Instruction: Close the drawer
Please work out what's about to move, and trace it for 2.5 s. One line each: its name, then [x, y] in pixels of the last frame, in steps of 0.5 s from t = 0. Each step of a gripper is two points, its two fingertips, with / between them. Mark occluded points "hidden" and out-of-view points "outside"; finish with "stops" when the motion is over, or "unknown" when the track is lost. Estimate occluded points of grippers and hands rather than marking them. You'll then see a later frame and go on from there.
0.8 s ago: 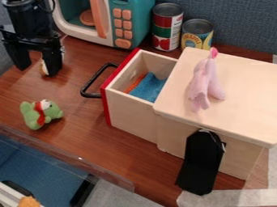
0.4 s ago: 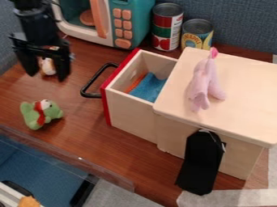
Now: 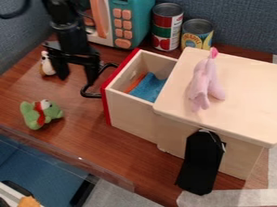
wooden drawer with red front: [143, 95] [143, 95] [143, 95] [156, 100] [178, 107] [188, 111]
black robot gripper: [63, 79]/[91, 85] [74, 84]/[93, 87] [85, 88]/[96, 90] [101, 94]/[108, 95] [119, 101]/[127, 103] [123, 96]/[138, 100]

